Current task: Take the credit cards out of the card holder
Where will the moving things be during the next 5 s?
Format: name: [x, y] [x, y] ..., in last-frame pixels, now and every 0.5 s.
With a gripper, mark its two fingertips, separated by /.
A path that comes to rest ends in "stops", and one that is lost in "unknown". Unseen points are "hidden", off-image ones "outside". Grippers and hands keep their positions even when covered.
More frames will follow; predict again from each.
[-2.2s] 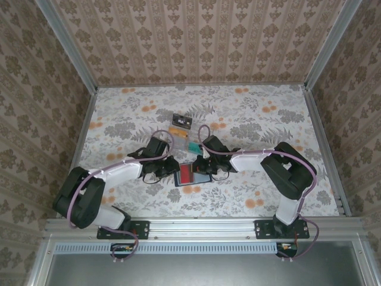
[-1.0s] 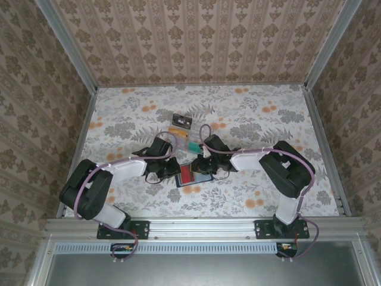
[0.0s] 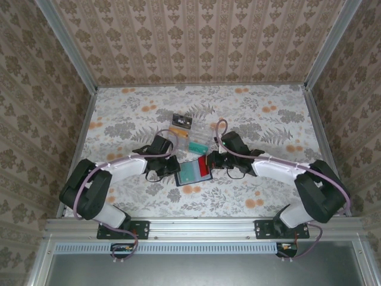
red credit card: [204, 166] [199, 151] [192, 141] [192, 133] [192, 128] [192, 124] [202, 121] [199, 128] [199, 133] stops
robot's left gripper: [177, 171]/[178, 170] [169, 155]/[178, 150] [182, 139]/[189, 135] [190, 130]/[190, 130] [188, 122]/[188, 122] [185, 127]/[189, 121] [164, 146]/[180, 137] [153, 153]/[169, 143] [148, 155]/[164, 145] stops
robot's right gripper: [207, 161]/[207, 161] [206, 149]/[206, 149] [197, 137]/[197, 137] [197, 129]/[198, 130] [197, 128]/[198, 131] [198, 126]/[198, 127] [210, 122]/[210, 122] [206, 128]/[206, 128] [204, 132]/[204, 131] stops

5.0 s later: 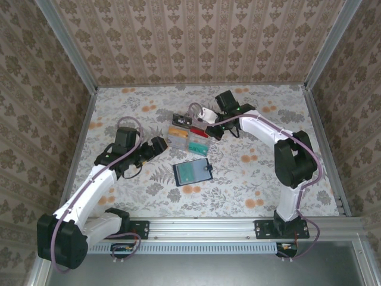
robot's left gripper: [149, 156]/[164, 146] [149, 156]/[164, 146] [149, 157]/[164, 147] [149, 157]/[164, 147] [149, 159]/[164, 148] [148, 160]/[163, 149] [148, 160]/[163, 149] [148, 160]/[163, 149] [149, 166]/[164, 155] [152, 167]/[166, 156] [159, 168]/[171, 160]
robot's right gripper: [206, 132]/[206, 132] [207, 133]/[208, 133] [207, 134]/[207, 133] [206, 133]/[207, 131] [197, 137]/[200, 132] [194, 146]/[197, 142] [199, 136]/[204, 132] [198, 134]/[205, 130] [197, 153]/[207, 150] [190, 176]/[199, 173] [193, 174]/[200, 172]

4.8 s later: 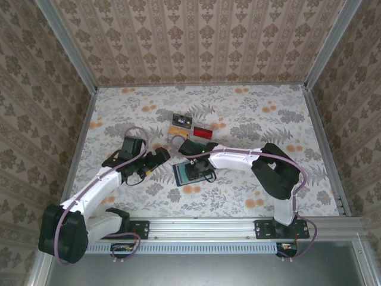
dark blue card holder: [193, 172] [193, 171] [193, 171] [193, 171] [189, 172] [184, 174] stops
robot's left gripper: [153, 168]/[168, 157] [168, 168]/[176, 163] [176, 169]/[182, 166] [179, 169]/[183, 166] [182, 167]/[183, 166] [175, 167]/[175, 167] [179, 166]/[187, 161] [178, 166]/[191, 159] [163, 169]/[179, 161] [168, 168]/[176, 163] [177, 167]/[181, 164]
robot's right gripper: [192, 175]/[200, 173] [194, 174]/[200, 172] [194, 174]/[200, 172] [194, 174]/[200, 172] [194, 174]/[200, 172] [195, 165]/[204, 163] [201, 159]/[210, 158] [201, 159]/[211, 158] [189, 171]/[196, 170] stops

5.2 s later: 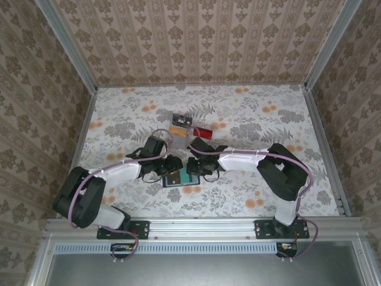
teal credit card: [186, 174] [186, 173] [186, 173] [186, 173] [185, 172] [178, 170] [168, 154] [173, 136] [177, 127] [183, 130] [188, 135]
robot's left gripper: [178, 169]/[182, 167] [178, 172]/[182, 170] [180, 172]/[184, 170] [181, 171]/[184, 169] [182, 170]/[183, 169] [175, 169]/[176, 169] [163, 159]/[163, 159] [168, 136]/[168, 136] [172, 128]/[172, 128] [167, 133]/[171, 128] [137, 159]/[152, 147]
robot's right gripper: [190, 171]/[194, 171] [190, 170]/[194, 171] [189, 170]/[193, 171] [189, 170]/[193, 171] [189, 170]/[193, 171] [191, 169]/[194, 170] [190, 163]/[196, 164] [183, 143]/[192, 147] [179, 130]/[181, 134] [184, 132]/[185, 132] [200, 135]/[200, 135]

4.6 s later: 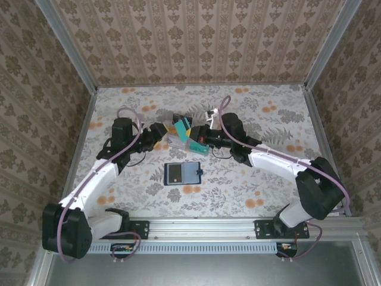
teal credit card: [183, 130] [189, 136] [195, 142] [198, 146] [199, 147] [199, 148] hidden hidden hidden hidden hidden
robot's left gripper: [161, 137]/[167, 129] [135, 161]/[150, 149] [135, 162]/[150, 150] [136, 163]/[151, 151] [137, 163]/[152, 151] [140, 162]/[154, 150] [142, 162]/[155, 150] [144, 171]/[158, 160] [149, 172]/[162, 163] [161, 172]/[170, 168] [165, 171]/[168, 170]
robot's right gripper: [187, 133]/[187, 133] [201, 138]/[201, 137] [198, 145]/[198, 145] [200, 144]/[200, 144] [201, 146]/[201, 146] [201, 148]/[203, 145] [200, 144]/[203, 139] [183, 165]/[190, 160] [180, 173]/[187, 173] [178, 168]/[183, 168] [180, 169]/[184, 170]

